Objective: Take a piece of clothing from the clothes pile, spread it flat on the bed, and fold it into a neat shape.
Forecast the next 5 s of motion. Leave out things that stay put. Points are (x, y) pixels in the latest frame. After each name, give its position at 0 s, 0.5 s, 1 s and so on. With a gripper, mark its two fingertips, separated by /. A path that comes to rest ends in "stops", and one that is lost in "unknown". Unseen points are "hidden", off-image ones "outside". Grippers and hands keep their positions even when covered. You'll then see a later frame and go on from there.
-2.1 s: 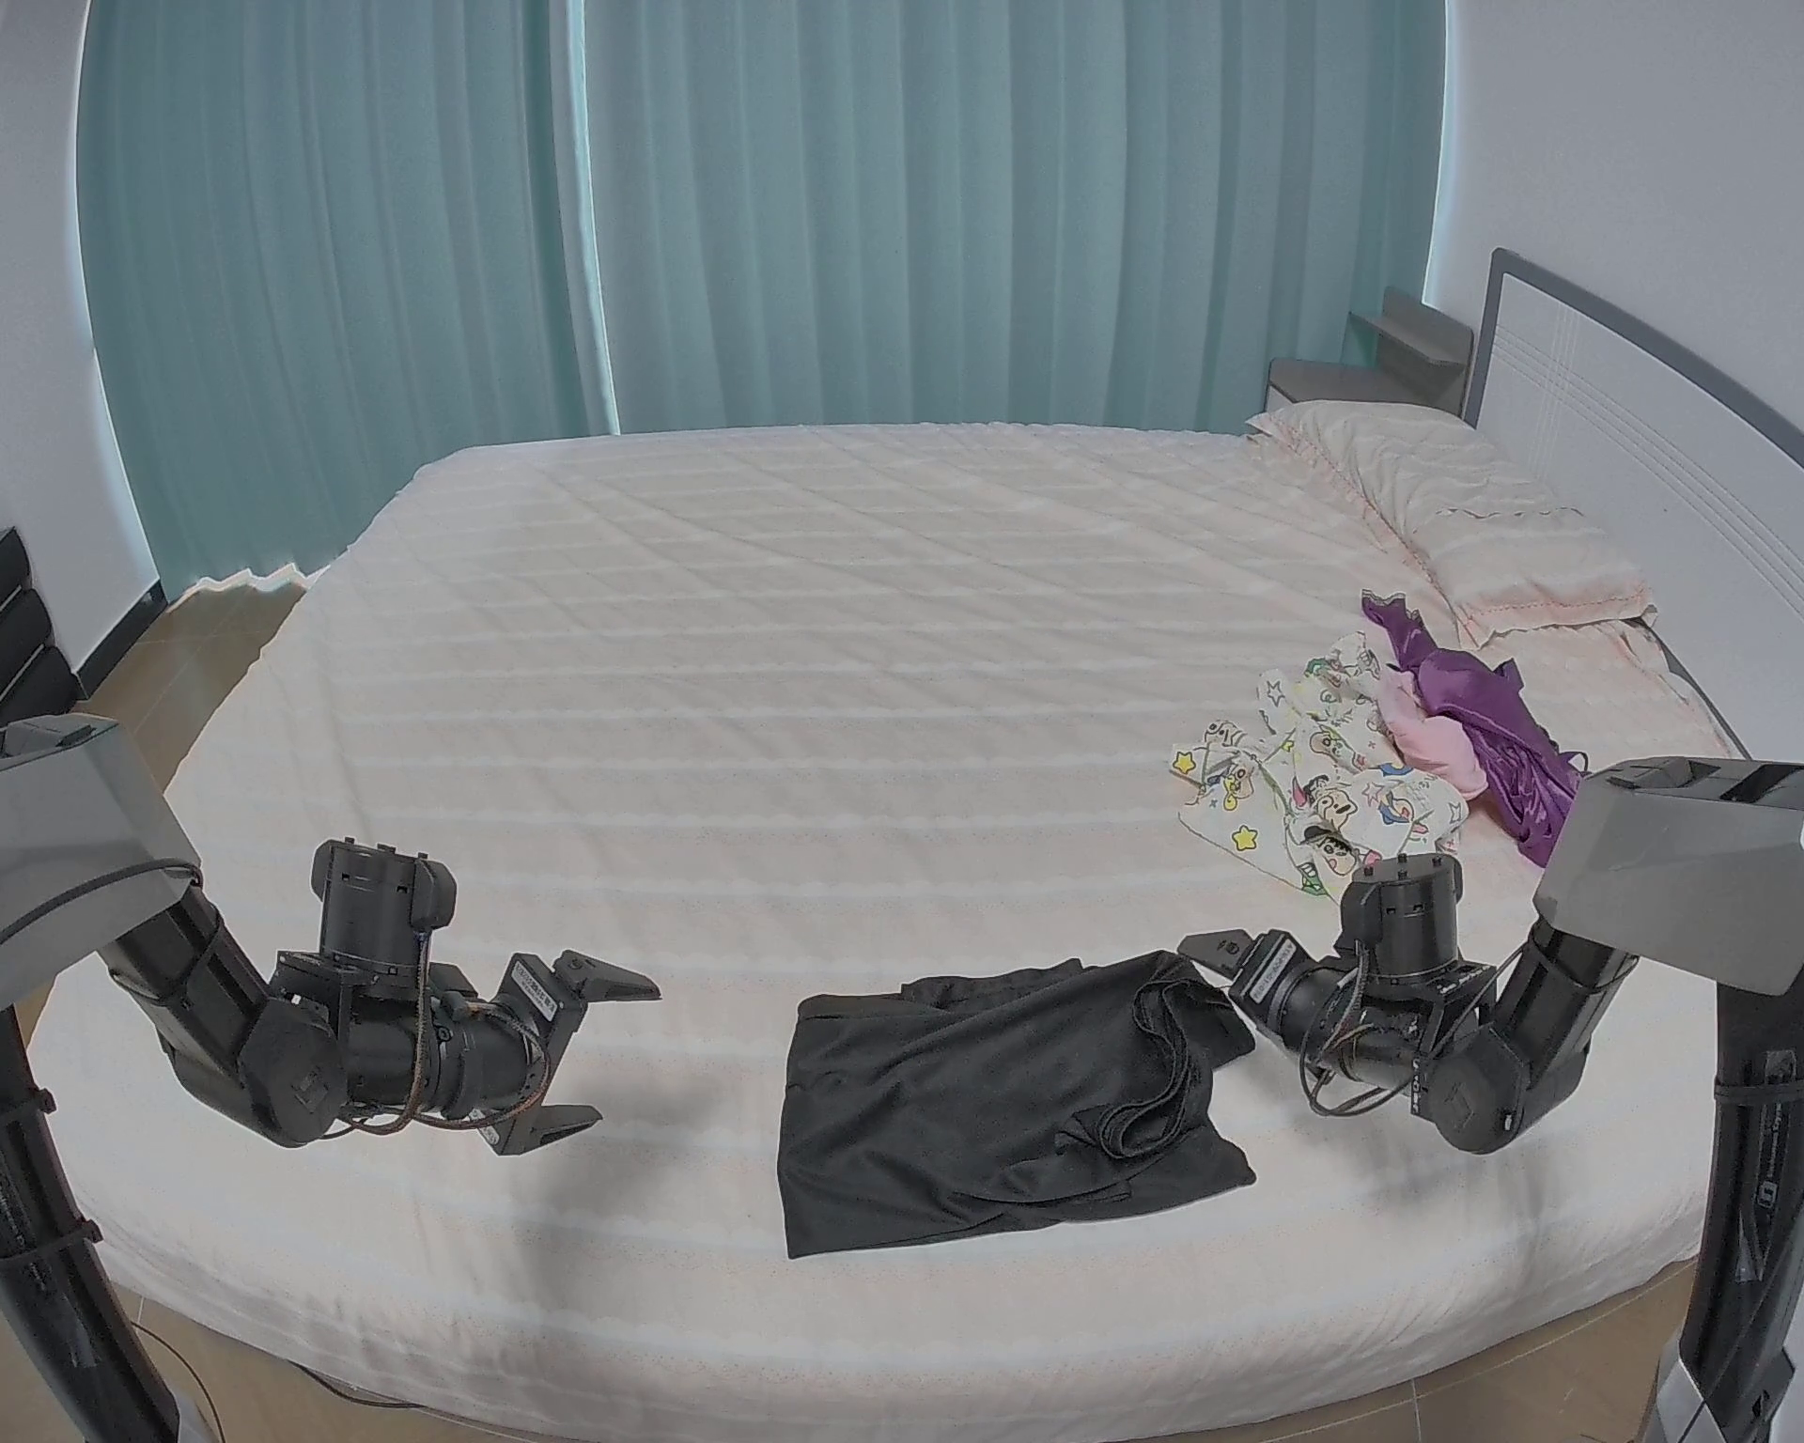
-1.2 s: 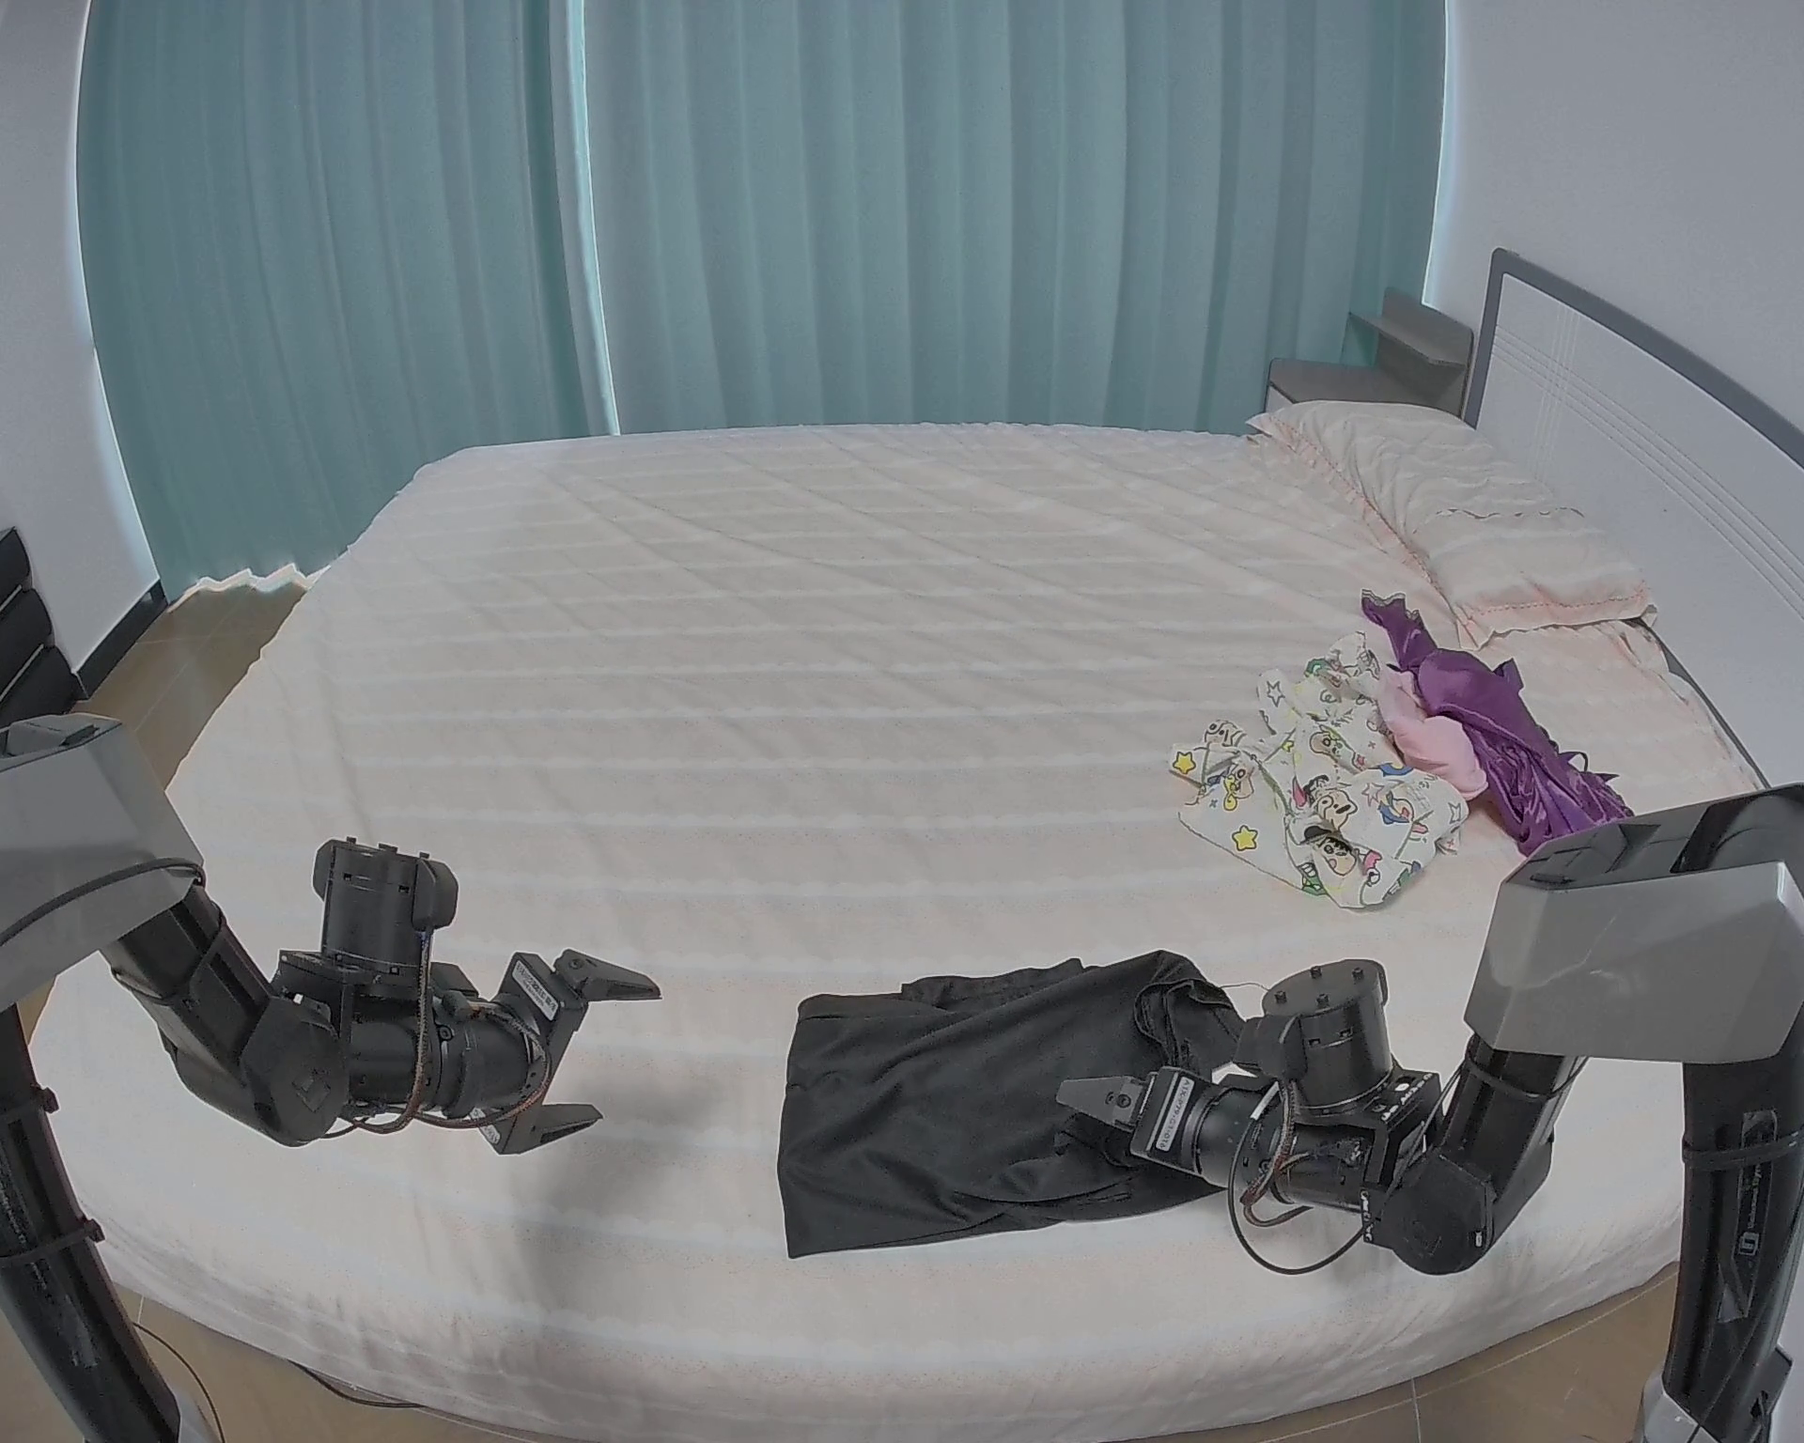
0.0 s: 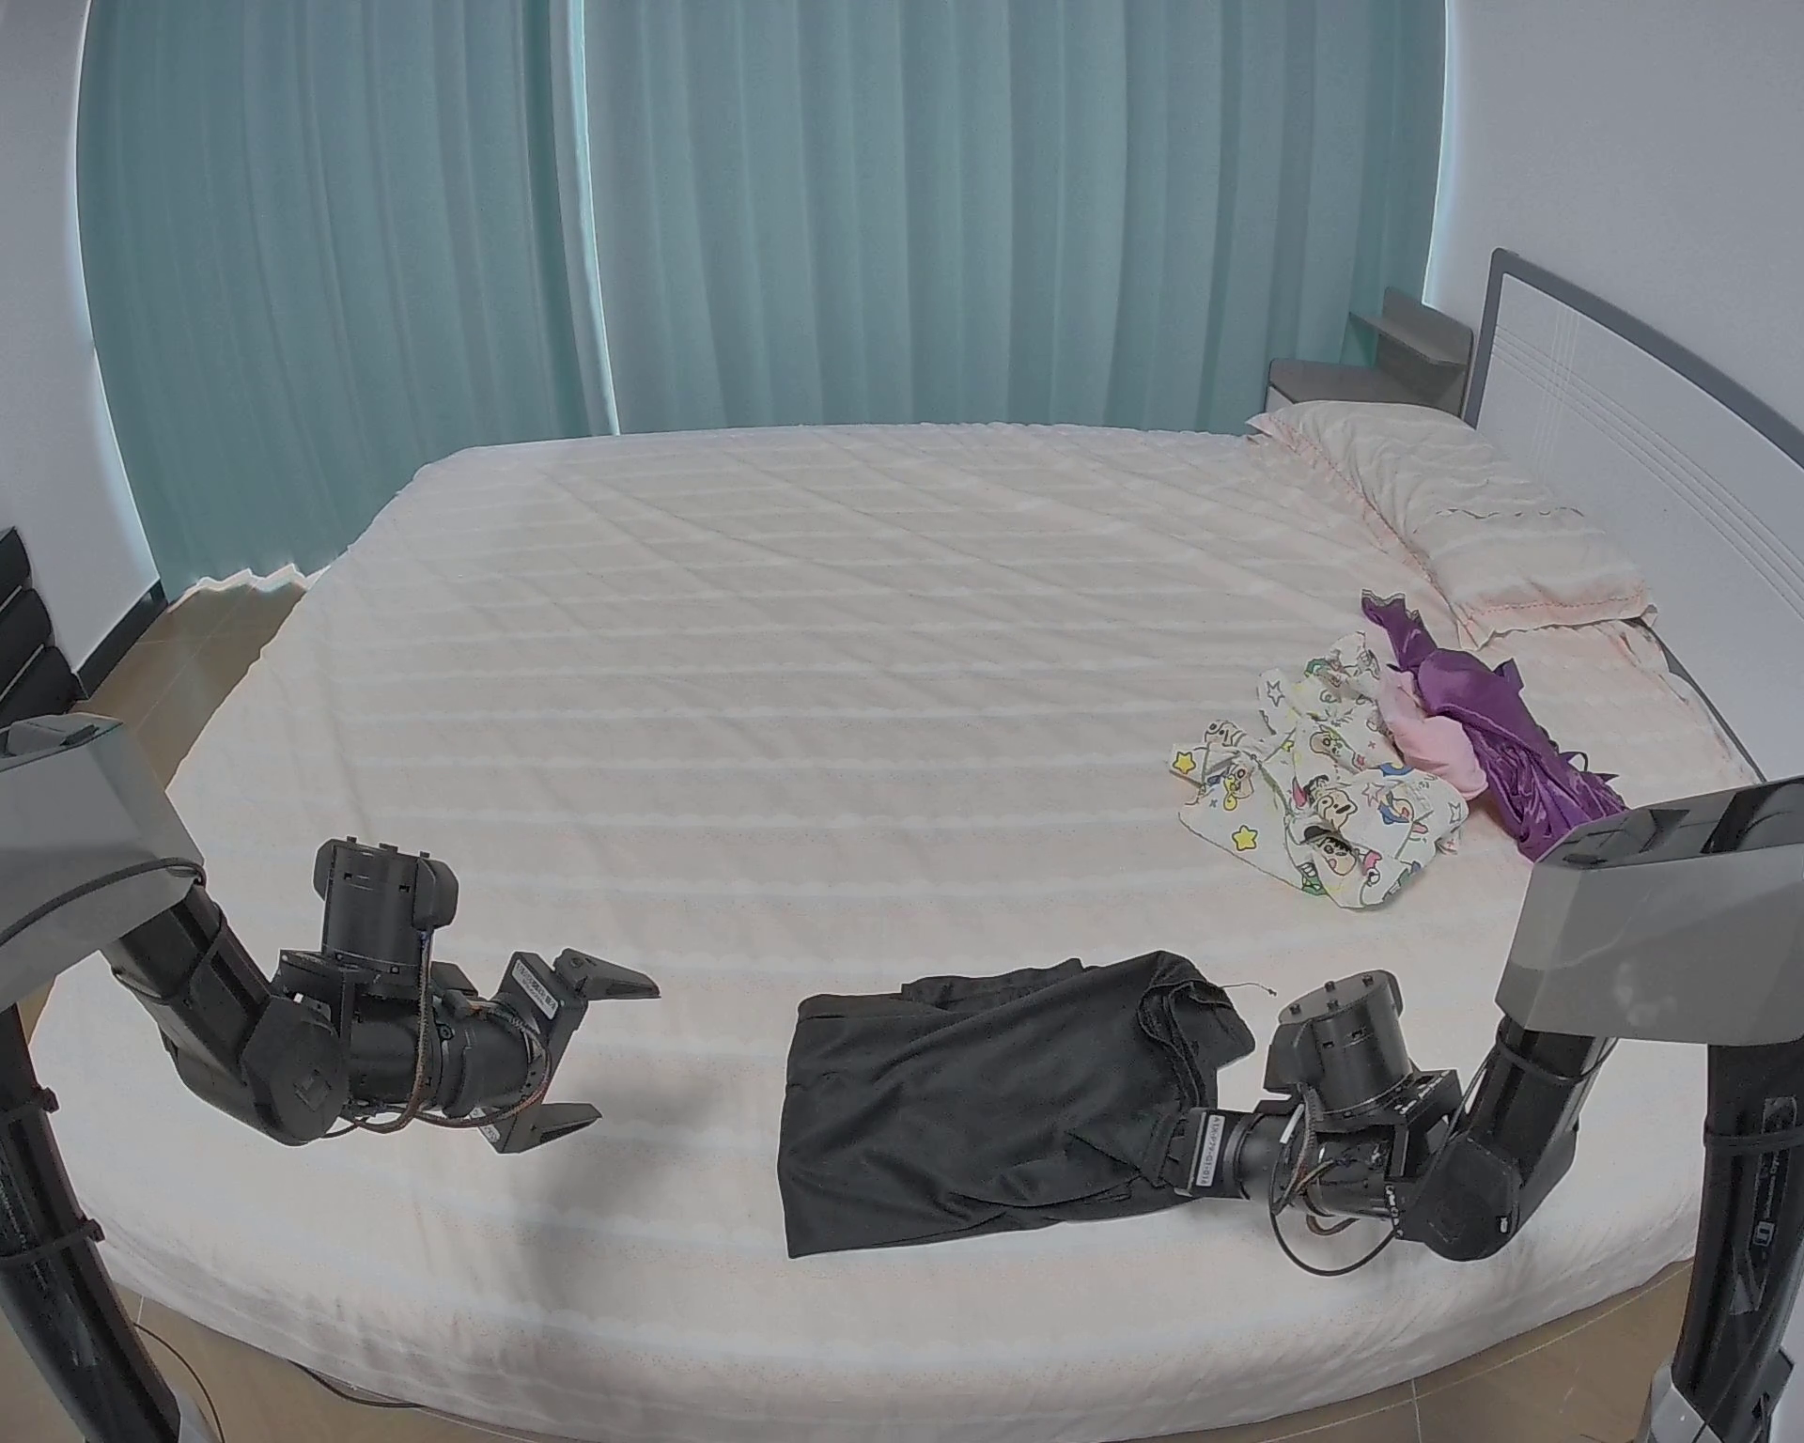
robot's right gripper: (1178, 1141)/(1184, 1142) (1249, 1140)/(1255, 1140) (1285, 1151)/(1295, 1150) (1226, 1038)/(1320, 1060) (1137, 961)/(1226, 992) (1188, 952)/(1193, 955) (1205, 952)/(1232, 974) (1201, 987)/(1280, 1049) (1196, 1134)/(1263, 1158) (1263, 1190)/(1269, 1190) (1242, 1155)/(1334, 1165)

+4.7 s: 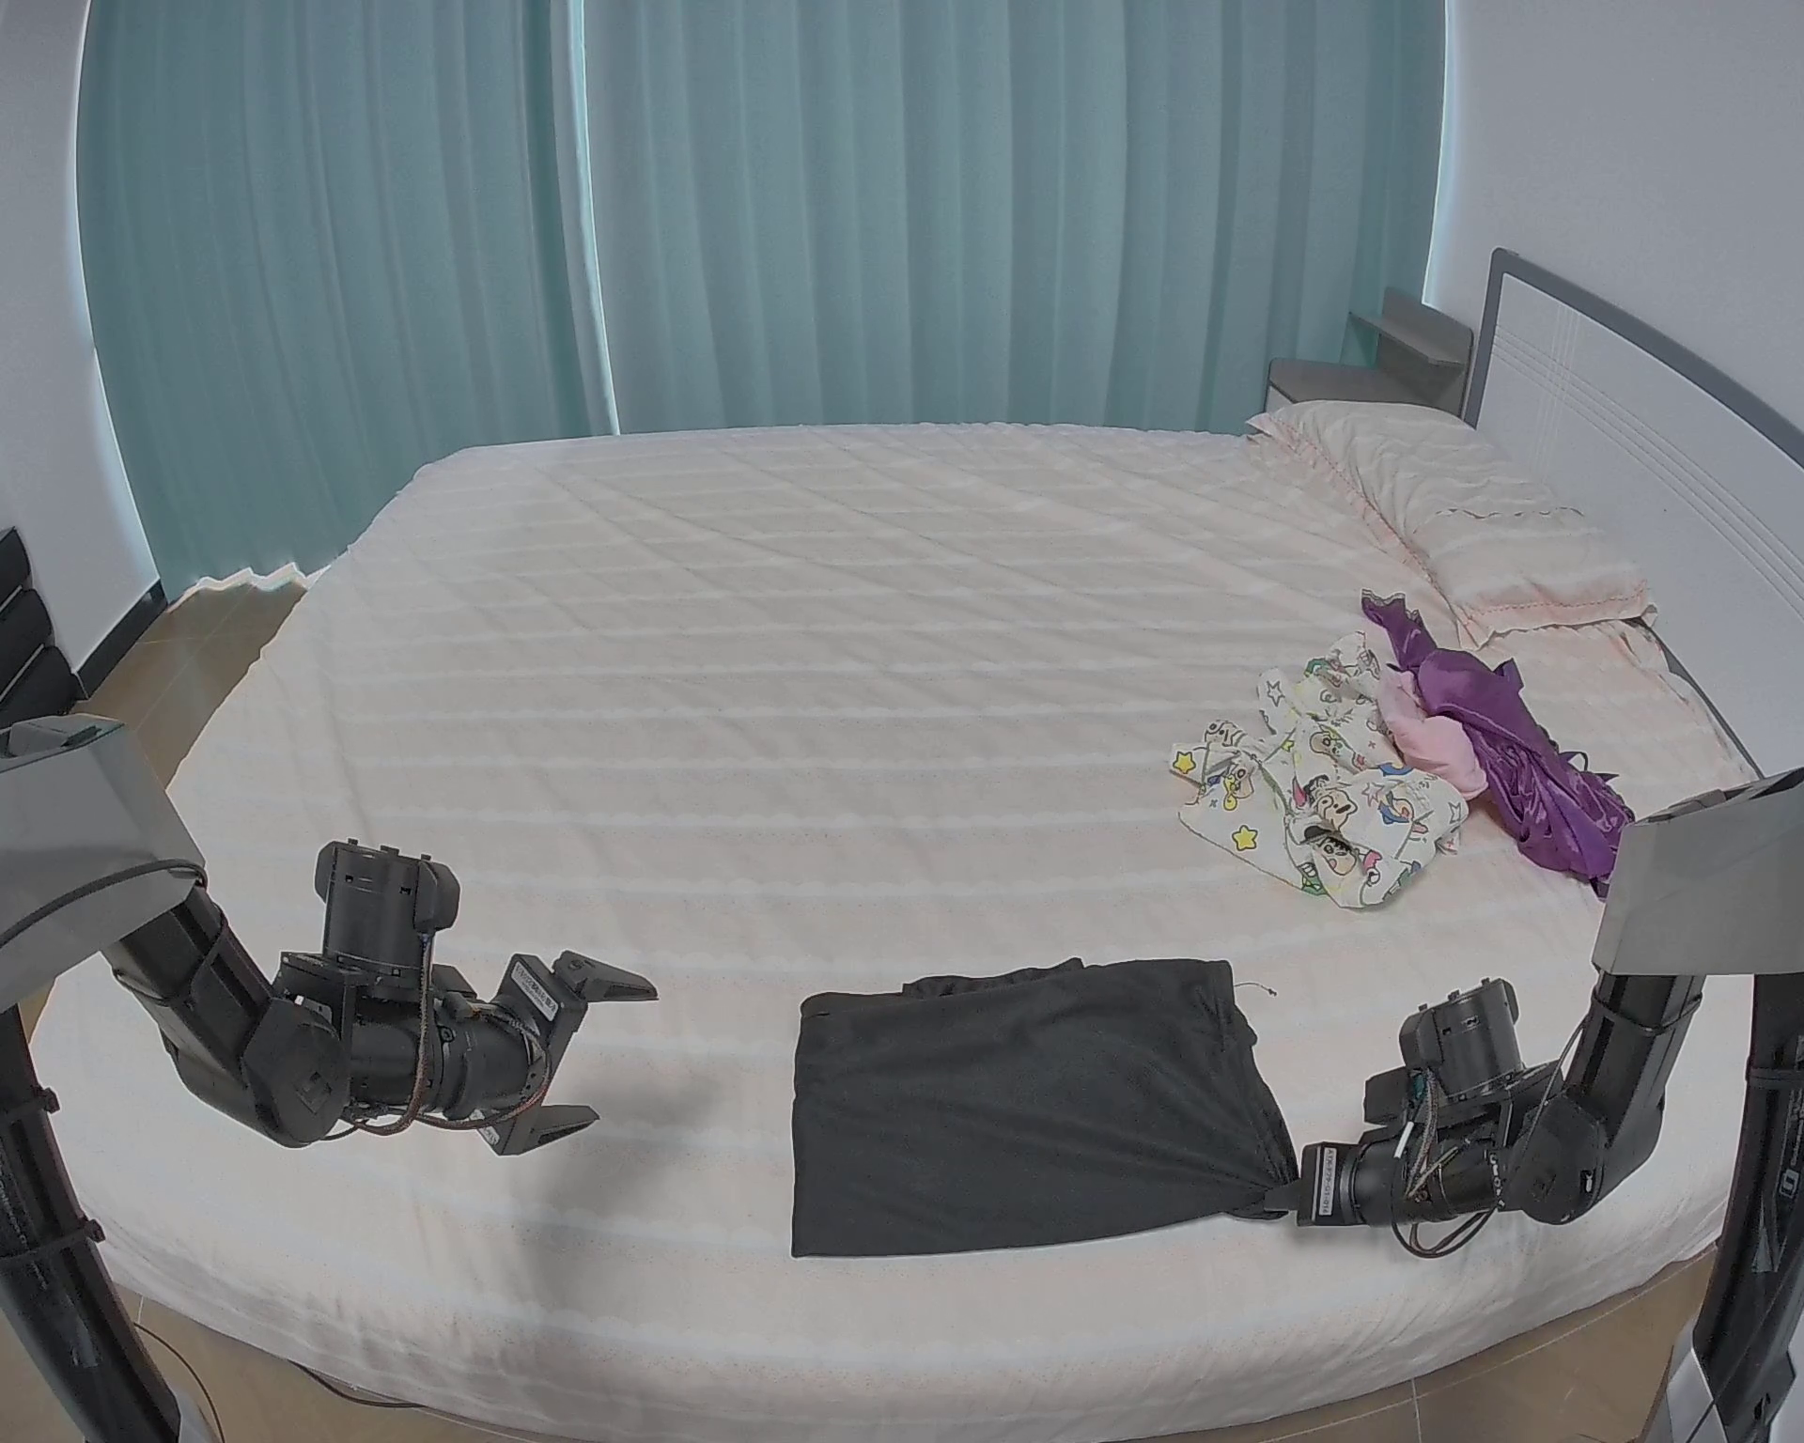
robot's right gripper: (1270, 1197)/(1281, 1197) (1236, 1063)/(1326, 1093) (1173, 925)/(1244, 981) (1213, 937)/(1216, 941) (1227, 928)/(1233, 935) (1221, 921)/(1288, 989) (1200, 1019)/(1280, 1058) (1144, 1043)/(1229, 1069) (1117, 1067)/(1204, 1075) (1099, 1092)/(1161, 1091) (1126, 1077)/(1134, 1078)

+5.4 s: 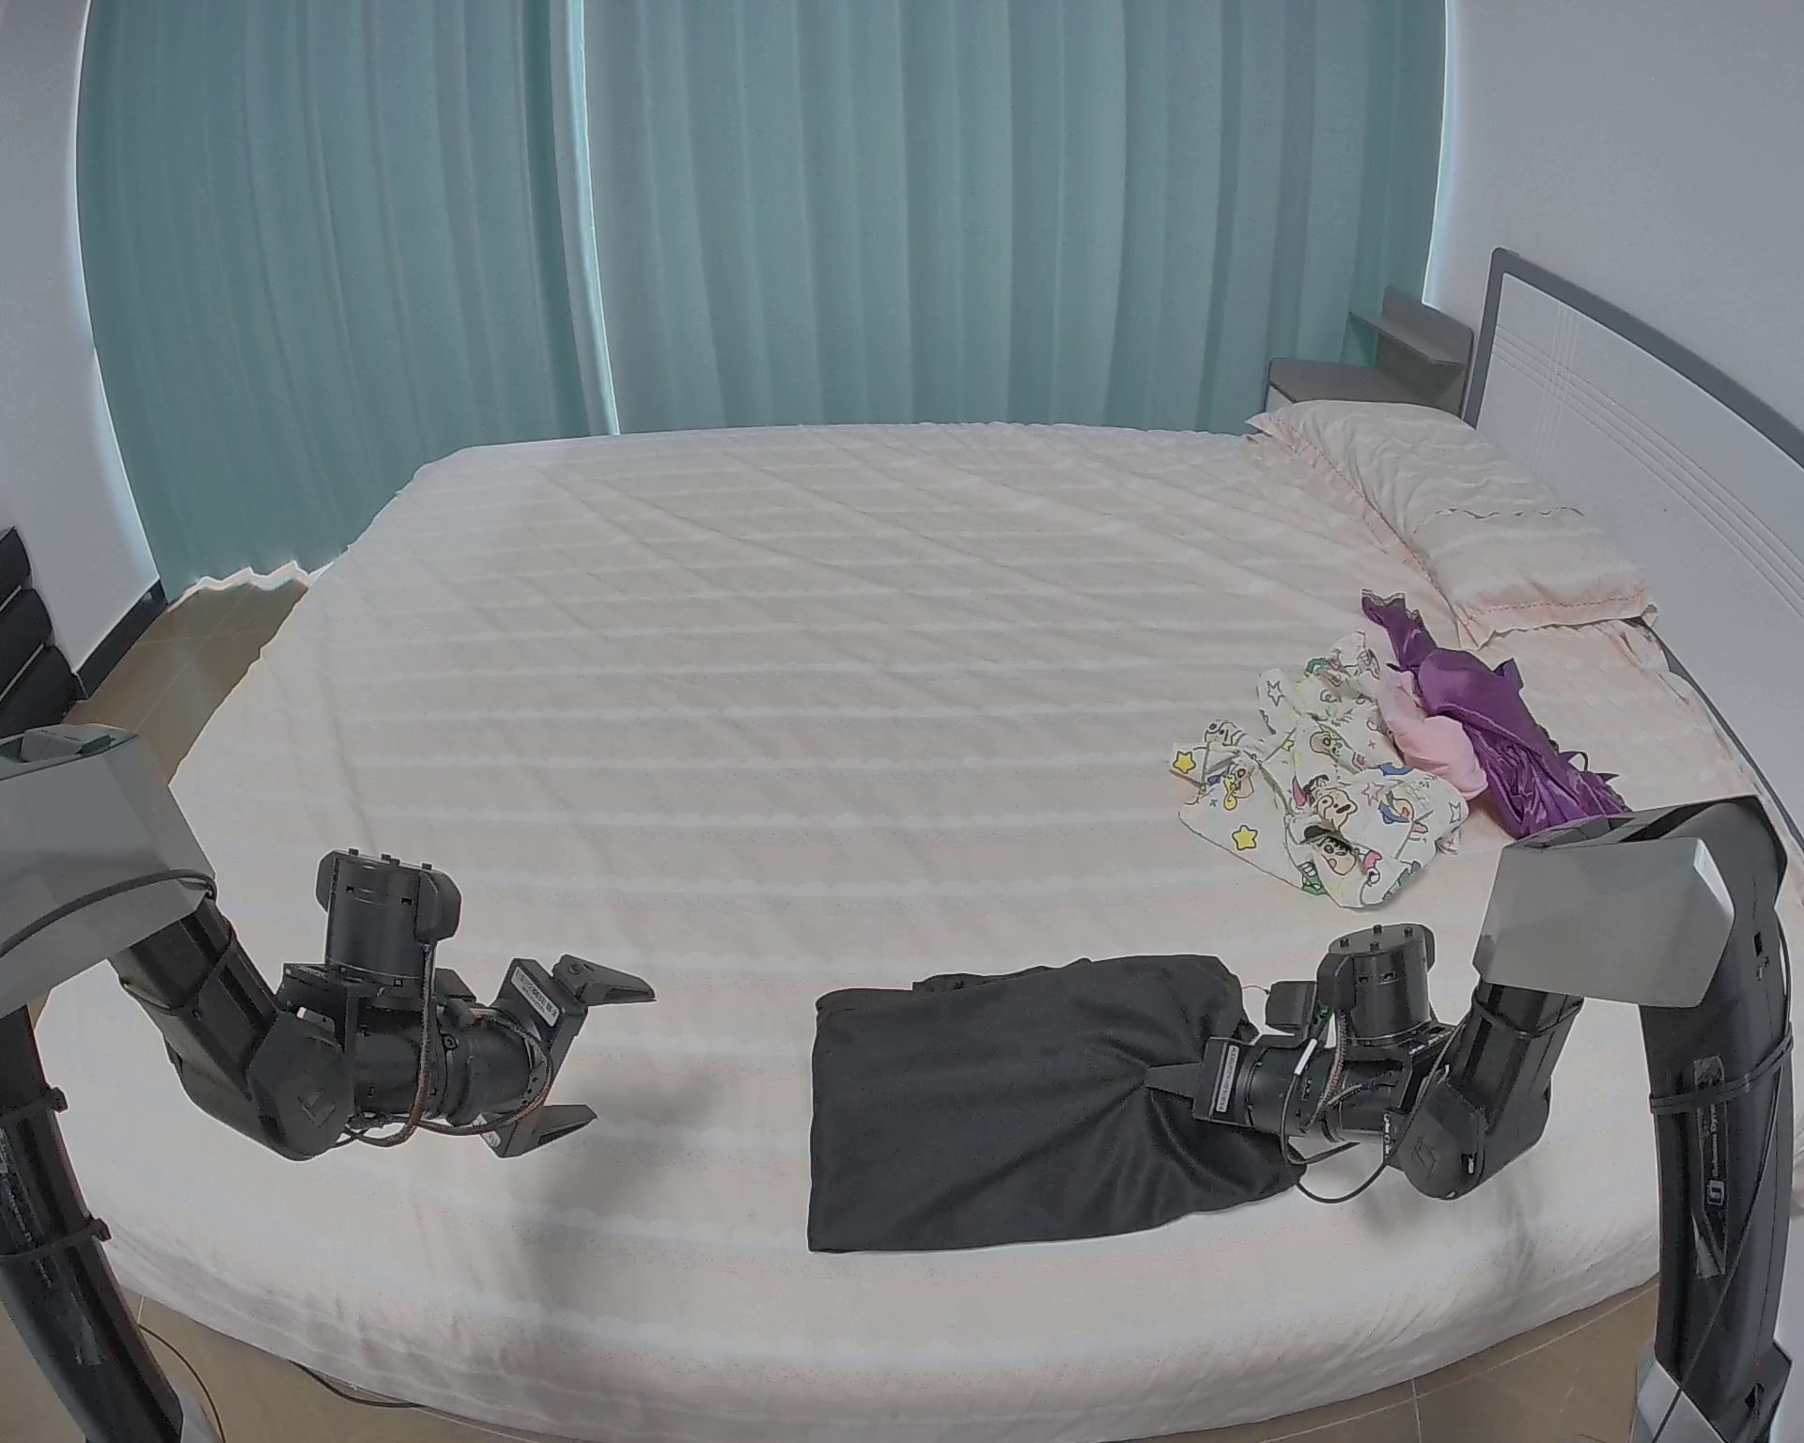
robot's right gripper: (1152, 1072)/(1160, 1074) (1161, 1073)/(1169, 1074) (1171, 1078)/(1179, 1079) (1185, 1083)/(1193, 1084) (1187, 1084)/(1194, 1085) (1178, 1093)/(1207, 1098) (1212, 1042)/(1288, 1067) (1201, 1021)/(1267, 1071) (1253, 994)/(1257, 997) (1230, 1009)/(1253, 1024) (1211, 1004)/(1304, 1031)

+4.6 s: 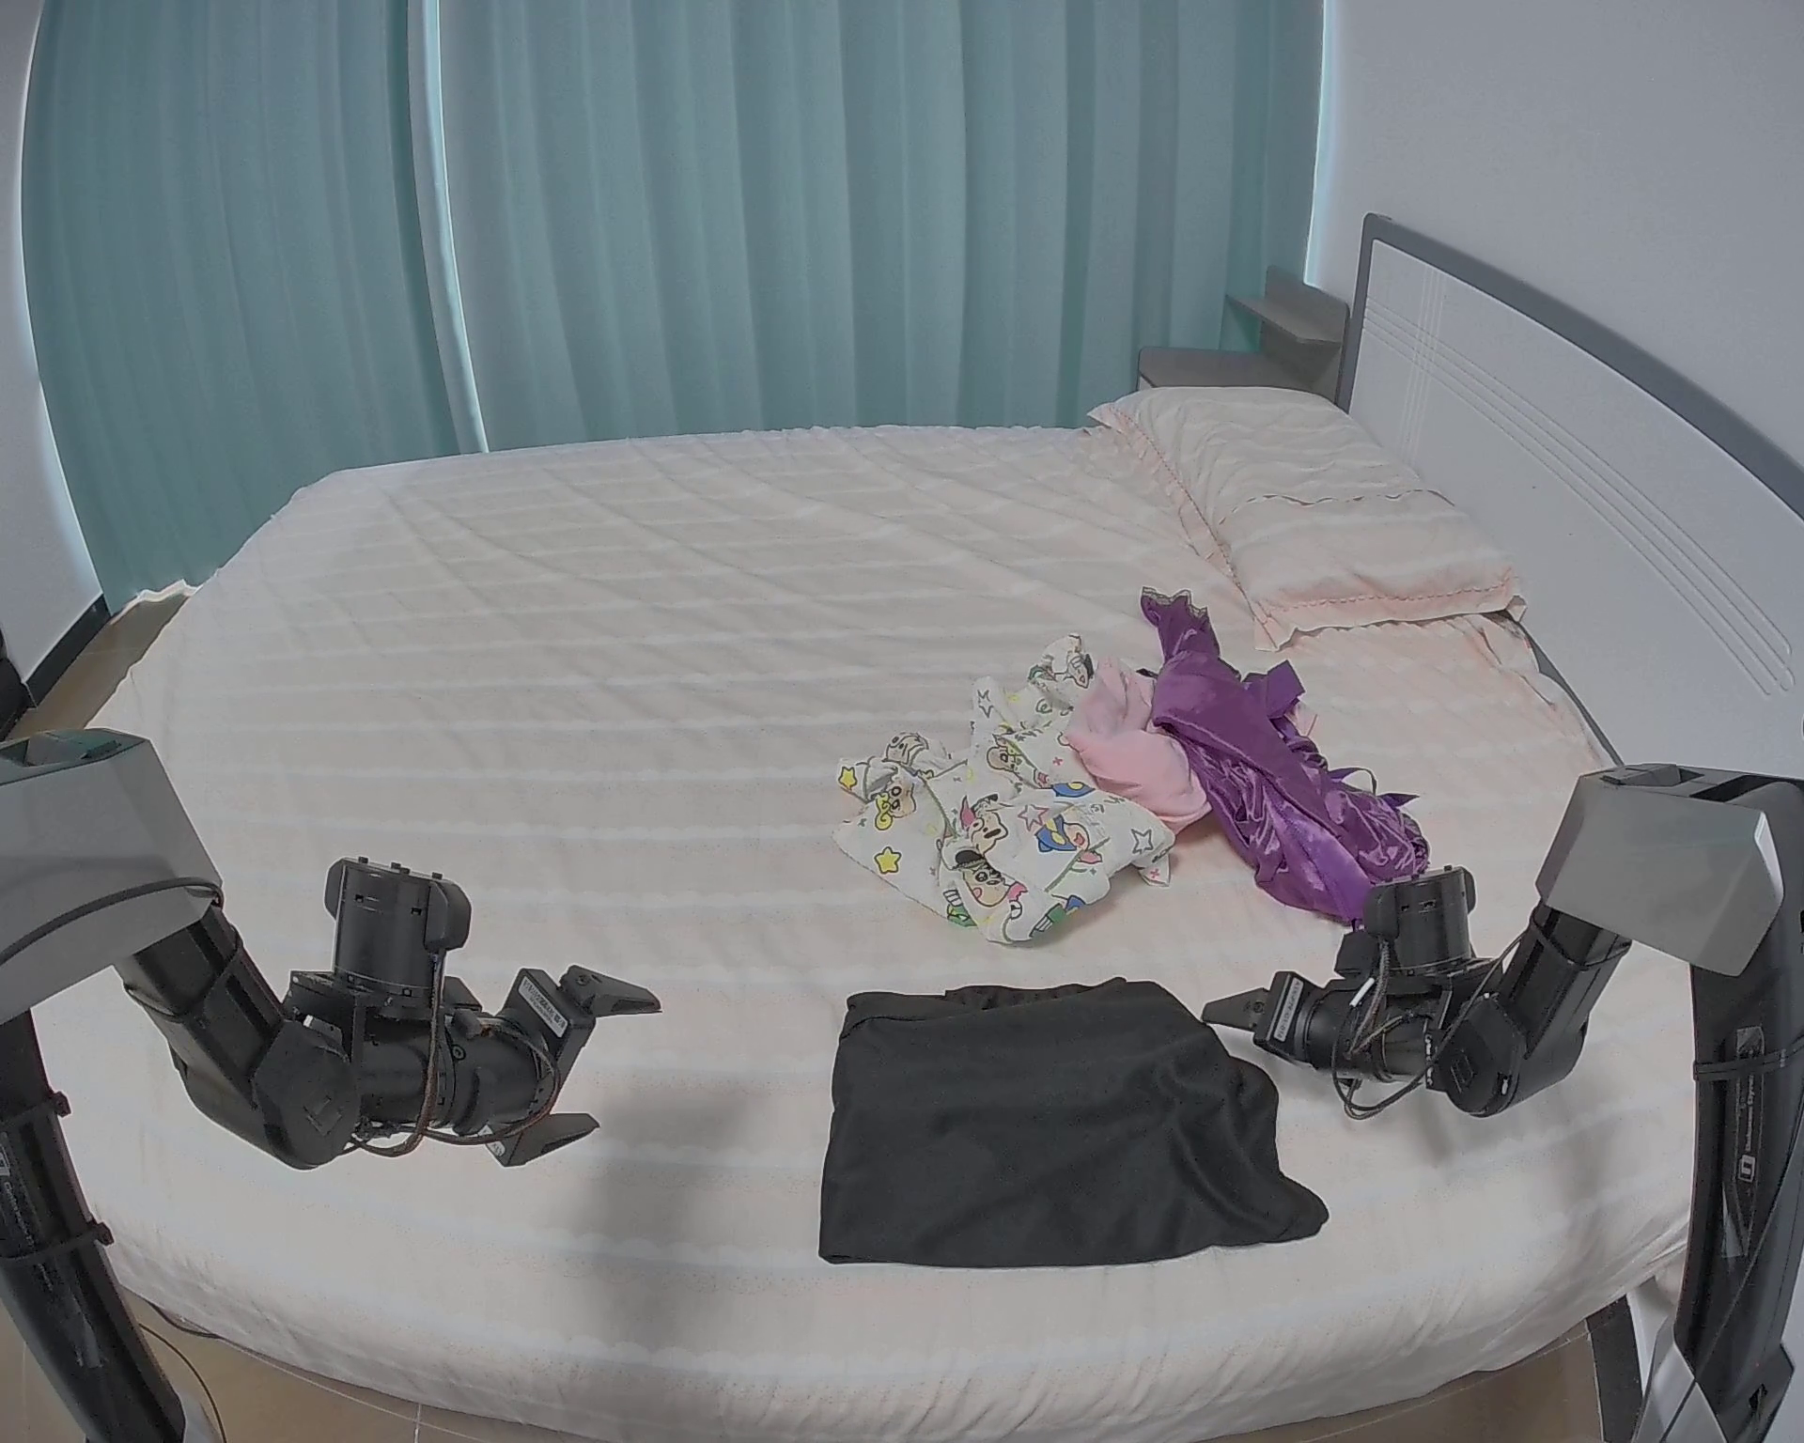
robot's right gripper: (1209, 1010)/(1266, 1041) (1221, 996)/(1314, 1022) (1227, 1024)/(1325, 1031) (1207, 1043)/(1277, 1052) (1248, 1022)/(1252, 1024) (1279, 1010)/(1283, 1012) (1255, 1075)/(1338, 1103) (1244, 1189)/(1333, 1190) (1299, 1230)/(1304, 1230) (1320, 1242)/(1328, 1241) (1280, 1132)/(1365, 1149)

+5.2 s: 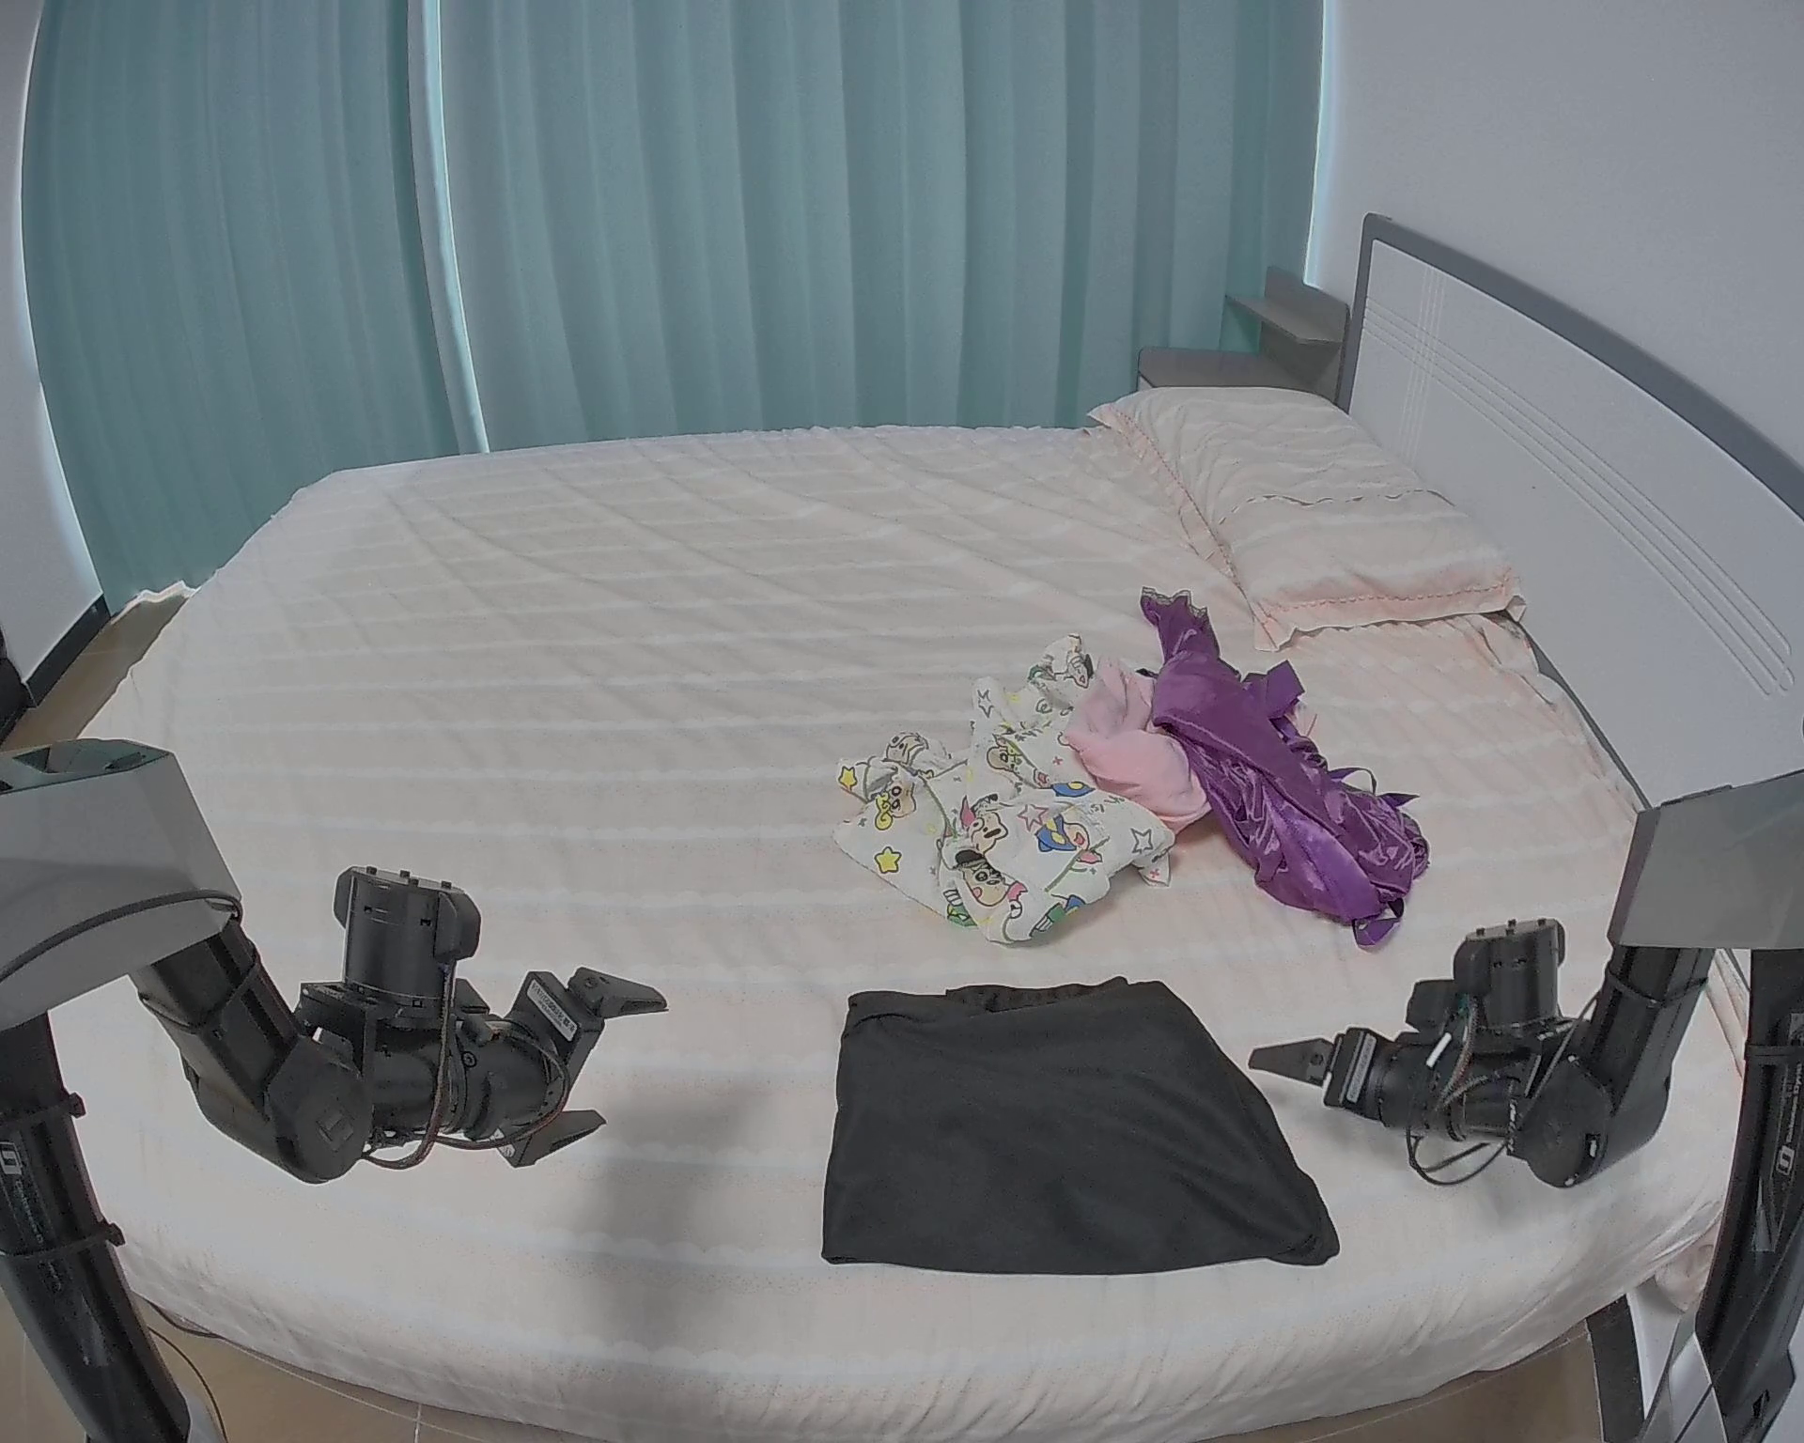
robot's right gripper: (1256, 1057)/(1335, 1092) (1229, 999)/(1314, 1058) (1190, 1037)/(1287, 1080) (1238, 1045)/(1243, 1048) (1231, 1054)/(1252, 1063) (1188, 1031)/(1265, 1072) (1235, 1038)/(1240, 1041) (1218, 1046)/(1271, 1077) (1206, 1064)/(1253, 1090) (1238, 1048)/(1243, 1051) (1279, 1033)/(1284, 1036)

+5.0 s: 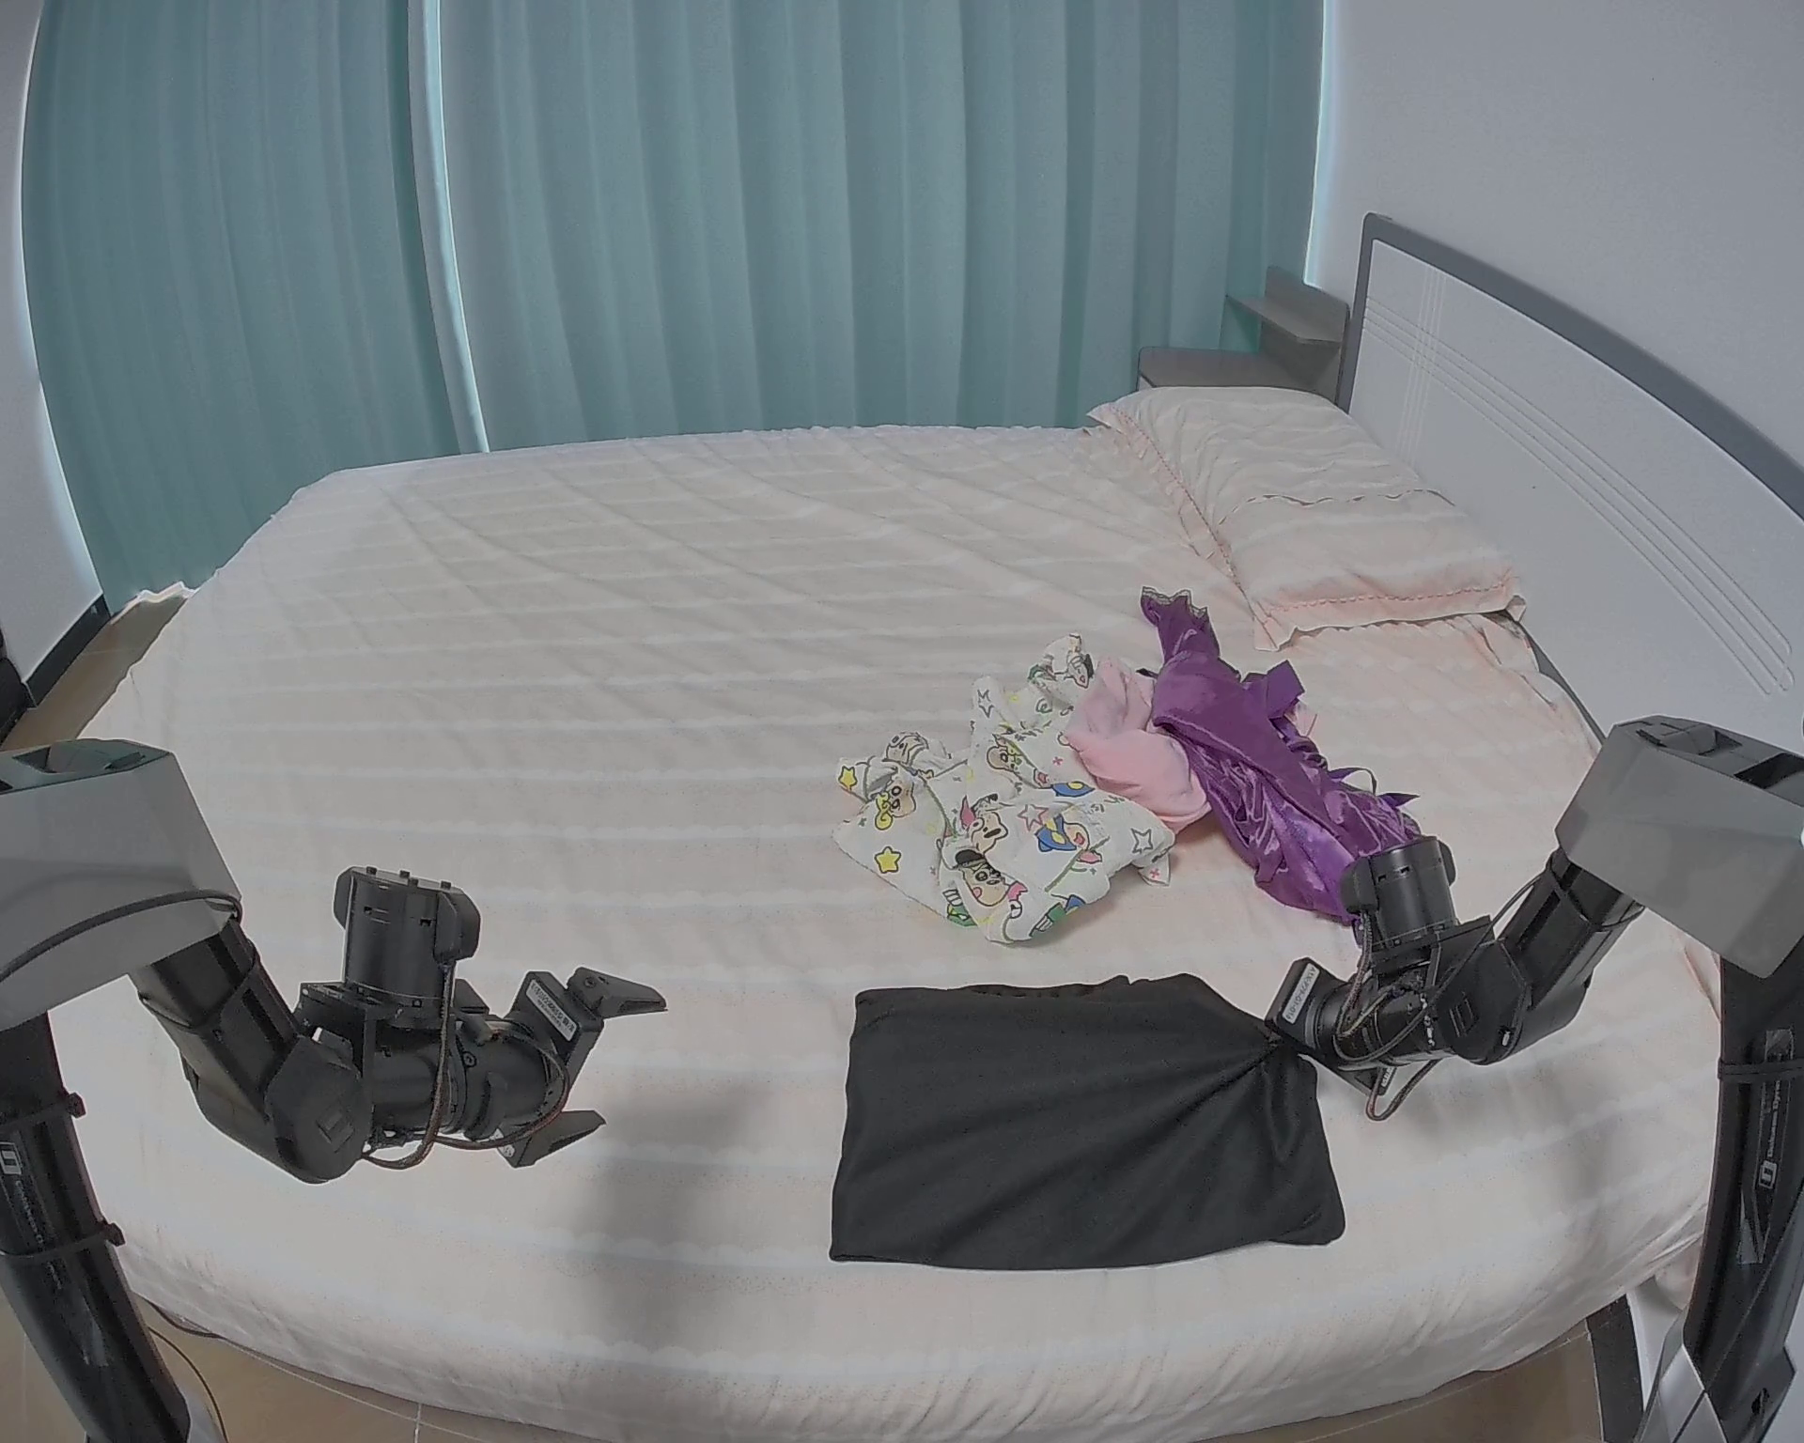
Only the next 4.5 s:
robot's left gripper: (599, 1116)/(659, 1003) (599, 1116)/(658, 1004) (599, 1116)/(659, 1004) (599, 1116)/(659, 1004) (588, 1096)/(646, 981) (433, 928)/(502, 812) (144, 936)/(201, 878) outside/(60, 1119) outside/(81, 1166) (18, 1145)/(148, 1215)
robot's right gripper: (1278, 1035)/(1283, 1038) (1243, 958)/(1324, 1026) (1133, 926)/(1216, 998) (1145, 902)/(1219, 975) (1251, 848)/(1328, 924) (1471, 743)/(1547, 822) (1716, 888)/(1764, 933) (1760, 1138)/outside (1740, 1168)/outside (1740, 1169)/outside

